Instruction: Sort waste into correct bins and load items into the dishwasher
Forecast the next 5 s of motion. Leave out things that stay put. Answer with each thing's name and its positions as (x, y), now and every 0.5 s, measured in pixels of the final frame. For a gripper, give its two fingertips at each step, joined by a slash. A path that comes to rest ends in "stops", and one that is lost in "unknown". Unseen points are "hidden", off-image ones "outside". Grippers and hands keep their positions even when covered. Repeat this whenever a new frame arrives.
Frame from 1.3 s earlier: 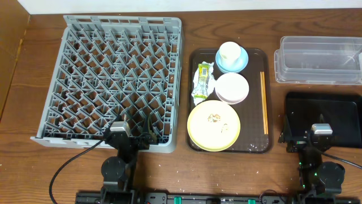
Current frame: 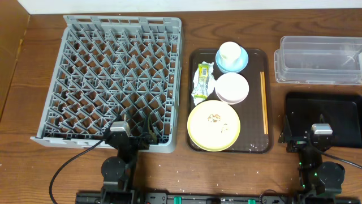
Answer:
left gripper: (124, 114)/(149, 116) (136, 115)/(157, 121) (147, 116)/(165, 125) (158, 117)/(173, 130) (155, 104)/(179, 112) (200, 88)/(207, 116) (200, 88)/(207, 113) (199, 88)/(206, 110) (162, 92)/(172, 114) (103, 101)/(120, 122) (101, 103)/(117, 124)
right gripper: (286, 116)/(322, 115) (286, 116)/(322, 115) (286, 116)/(322, 115) (286, 116)/(322, 115) (286, 116)/(322, 115) (286, 116)/(322, 115) (286, 116)/(322, 115) (286, 116)/(322, 115) (286, 116)/(322, 115) (281, 118)/(314, 114) (278, 123)/(291, 113)

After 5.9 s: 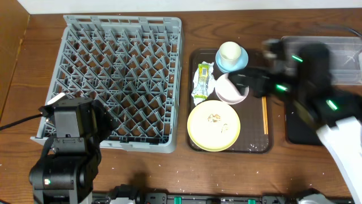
pale pink bowl: (232, 88) (232, 88) (232, 88) (232, 88) (232, 87) (214, 63) (139, 43) (103, 70) (110, 67) (106, 74) (104, 77)
right gripper: (238, 91)/(232, 75) (213, 88)/(216, 75) (216, 91)/(224, 84) (217, 95)/(225, 90) (218, 94)/(223, 91) (201, 72)/(206, 69) (132, 53)/(135, 50) (96, 74)/(97, 71) (103, 70)/(104, 67) (98, 75)/(100, 73) (97, 78)/(98, 76)

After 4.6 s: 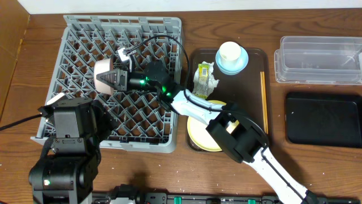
pale pink bowl: (104, 76) (104, 77) (103, 77) (103, 78) (107, 77) (107, 77) (106, 77) (107, 77) (136, 74) (144, 73) (144, 73)
right gripper: (97, 78)/(98, 75) (96, 79)/(98, 76) (96, 80)/(97, 77) (97, 82)/(98, 79) (102, 79)/(105, 75) (126, 62)/(132, 55) (110, 56)/(114, 50) (101, 84)/(106, 79) (131, 75)/(136, 72) (139, 74)/(146, 70) (176, 54)/(192, 53)

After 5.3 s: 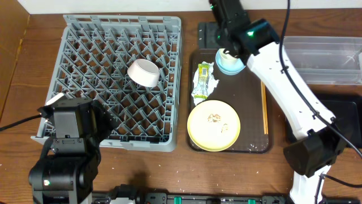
white cup: (230, 53) hidden hidden hidden hidden (105, 94) (113, 111) (116, 114) (123, 112) (127, 111) (127, 111)
right gripper: (201, 41)/(222, 41) (207, 48)/(226, 47) (213, 55)/(231, 53) (198, 64)/(213, 60) (140, 77)/(152, 68) (103, 92)/(113, 85) (105, 108)/(119, 107) (112, 105)/(127, 105) (131, 88)/(145, 90) (146, 76)/(157, 74) (173, 66)/(182, 57)

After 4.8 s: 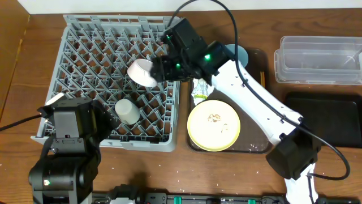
light blue bowl: (232, 60) (232, 60) (232, 60) (232, 58) (184, 25) (130, 26) (131, 39) (148, 38) (153, 39) stops
right gripper: (153, 76)/(158, 63) (214, 44)/(230, 45) (214, 56)/(225, 55) (215, 58)/(222, 57) (181, 25)/(185, 23) (133, 28)/(135, 25) (135, 39)/(137, 34) (163, 30)/(167, 23) (188, 23)/(197, 12) (193, 42)/(206, 33) (194, 67)/(209, 63)

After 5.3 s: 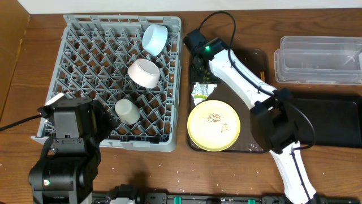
yellow-green snack wrapper: (202, 80) (202, 81) (203, 81) (244, 72) (284, 63) (310, 59) (311, 62) stops
crumpled white napkin: (204, 83) (204, 83) (204, 83) (204, 83) (204, 83) (204, 83) (204, 83) (204, 83) (227, 68) (278, 46) (304, 52)
right gripper: (195, 82)/(212, 80) (197, 83)/(209, 82) (199, 86)/(206, 84) (240, 61)/(252, 70) (280, 37)/(298, 57) (281, 27)/(298, 37) (226, 52)/(241, 43) (198, 81)/(212, 79) (225, 67)/(231, 66) (277, 38)/(288, 45) (303, 36)/(322, 54)

